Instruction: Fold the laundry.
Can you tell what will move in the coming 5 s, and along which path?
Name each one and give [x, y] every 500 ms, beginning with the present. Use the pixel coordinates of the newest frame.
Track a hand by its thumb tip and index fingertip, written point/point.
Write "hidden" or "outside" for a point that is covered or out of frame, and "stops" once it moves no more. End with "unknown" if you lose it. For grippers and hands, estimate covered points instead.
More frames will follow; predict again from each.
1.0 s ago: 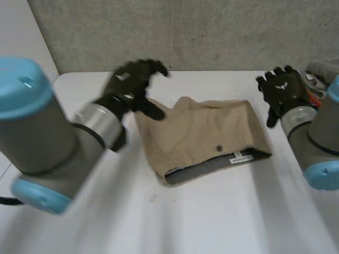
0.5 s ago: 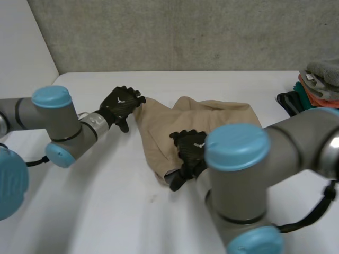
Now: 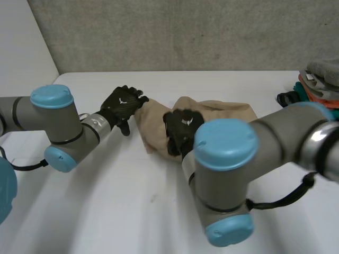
khaki shorts: [200, 132] [207, 133] [204, 143] [189, 137] [190, 55] [183, 124] [184, 156] [186, 162] [189, 151] [190, 146] [196, 147]
left robot hand: [127, 134]/[147, 99] [124, 131]/[140, 105] [116, 127]/[125, 117] [114, 139]/[123, 130] outside [127, 164]/[138, 148] [121, 200]/[140, 173] [140, 157]/[161, 123] [153, 117]/[168, 80] [155, 117]/[168, 70] [152, 138]/[165, 87]
right robot hand: [172, 153]/[168, 132] [224, 141]/[214, 122] [266, 115]/[257, 102] [271, 115]/[262, 107] outside [245, 135]/[235, 126] [268, 173]/[256, 166] [273, 160]/[262, 146] [265, 133]/[258, 100] [261, 158]/[248, 115] [280, 162]/[271, 146]

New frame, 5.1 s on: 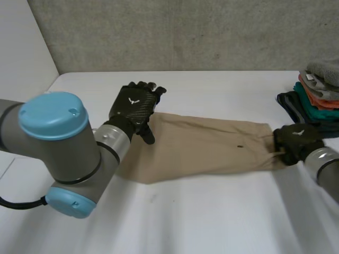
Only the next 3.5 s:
khaki shorts: [197, 147] [202, 151] [186, 160] [185, 159] [182, 159] [180, 158] [228, 97] [290, 21]
left robot hand: [151, 142]/[164, 91] [130, 137]/[141, 77] [146, 137]/[154, 84] [170, 168]/[179, 122] [170, 159]/[185, 110] [170, 149]/[191, 99] [170, 141]/[193, 86] [171, 132]/[194, 72]
right robot hand: [285, 160]/[277, 151] [183, 151]/[173, 138] [198, 167]/[166, 126] [214, 170]/[196, 130] [210, 174]/[190, 135] [206, 178]/[184, 139] outside outside

